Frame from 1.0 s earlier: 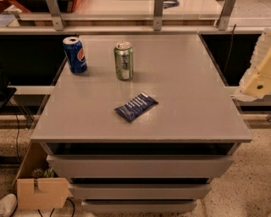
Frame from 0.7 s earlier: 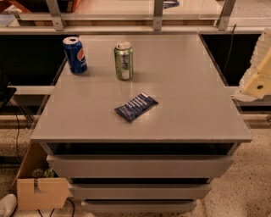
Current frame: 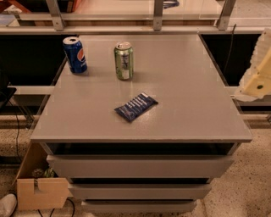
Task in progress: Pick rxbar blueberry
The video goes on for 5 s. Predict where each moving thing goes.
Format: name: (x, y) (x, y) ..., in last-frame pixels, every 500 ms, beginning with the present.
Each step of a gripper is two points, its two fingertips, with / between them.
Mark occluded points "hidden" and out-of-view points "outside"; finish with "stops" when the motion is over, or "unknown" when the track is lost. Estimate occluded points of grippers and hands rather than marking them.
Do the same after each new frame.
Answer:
robot gripper: (239, 97)/(235, 0) (239, 97)/(235, 0) (226, 103)/(218, 0) (227, 102)/(220, 0) (227, 103)/(218, 0) (209, 100)/(185, 4) (176, 99)/(130, 17) (173, 98)/(123, 17) (166, 93)/(110, 18) (162, 94)/(103, 26) (158, 96)/(98, 36)

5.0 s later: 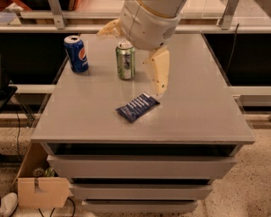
robot gripper: (158, 96)/(98, 36) (155, 102)/(97, 52) (156, 106)/(100, 62) (155, 106)/(99, 62) (154, 111)/(101, 69) (153, 117)/(103, 78) (153, 120)/(106, 85) (153, 123)/(109, 92) (152, 122)/(113, 96) (143, 115)/(122, 102) (142, 114)/(126, 104)

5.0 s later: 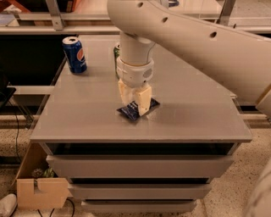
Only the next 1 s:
blue rxbar snack bar: (138, 107) (147, 96) (156, 86)
robot gripper: (142, 114)/(126, 104) (151, 104)/(135, 93) (160, 94)/(144, 83)

